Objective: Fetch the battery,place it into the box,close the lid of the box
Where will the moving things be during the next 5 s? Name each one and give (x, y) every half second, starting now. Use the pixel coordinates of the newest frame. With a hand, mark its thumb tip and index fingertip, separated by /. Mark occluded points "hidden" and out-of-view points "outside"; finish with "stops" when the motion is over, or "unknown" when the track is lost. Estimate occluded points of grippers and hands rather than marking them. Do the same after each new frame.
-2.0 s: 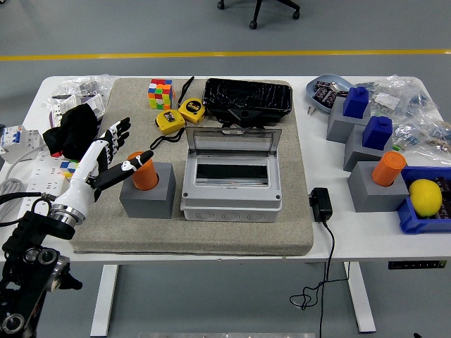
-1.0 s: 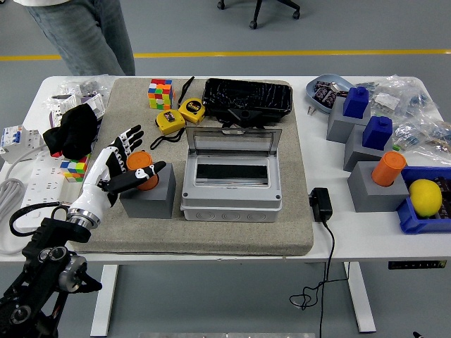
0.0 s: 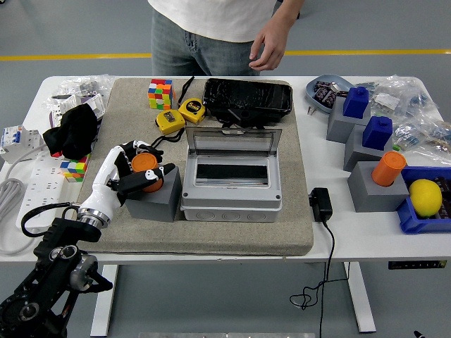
orange cylindrical battery: (147, 173) (149, 173) (154, 173) (154, 174) (150, 173) (145, 165) (153, 149) (197, 152) (248, 182) (249, 173) (238, 163)
left robot hand: (173, 165)/(161, 158) (181, 163)/(178, 138) (187, 167)/(179, 138) (189, 169)/(173, 156) (188, 166)/(161, 164) (183, 155)/(149, 155) (196, 144)/(158, 142) (241, 165)/(203, 154) (286, 208)/(254, 190) (281, 197)/(253, 180) (268, 184)/(242, 169)
human hand: (252, 58)/(250, 65) (237, 98)/(236, 111) (234, 119)/(233, 135) (233, 127)/(231, 145) stops

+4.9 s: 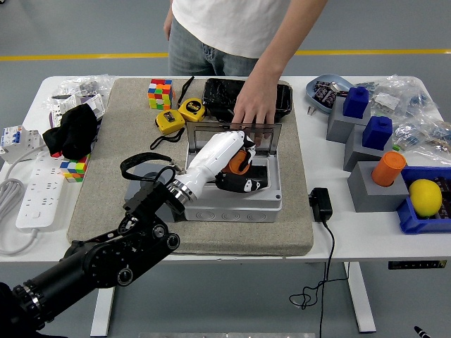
orange cylindrical battery: (237, 163) (242, 164) (238, 170) (234, 169) (233, 168) (233, 171) (231, 177) stops
left robot hand: (266, 184)/(240, 169) (273, 187)/(247, 170) (278, 192)/(244, 175) (279, 188)/(243, 173) (277, 187)/(245, 170) (277, 188)/(259, 165) (289, 201)/(281, 172) (300, 164)/(296, 153) (271, 115)/(264, 92) (259, 130)/(244, 89) (260, 155)/(244, 117)

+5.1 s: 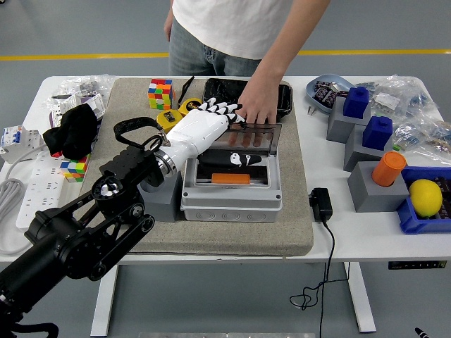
transparent hinged box lid: (233, 139) (233, 151) (233, 168) stops
left robot hand: (260, 159)/(245, 123) (272, 185)/(262, 145) (272, 211)/(266, 168) (257, 165)/(251, 129) (96, 113)/(116, 82) (35, 93)/(72, 98) (46, 93)/(84, 99) (50, 91)/(88, 98) (49, 91)/(86, 98) (52, 92)/(85, 97) (57, 93)/(85, 98)
human hand: (236, 127)/(231, 145) (236, 127)/(231, 145) (235, 127)/(231, 144) (235, 127)/(231, 144) (233, 127)/(231, 144) (199, 94)/(210, 99) (154, 47)/(161, 48) outside outside outside outside

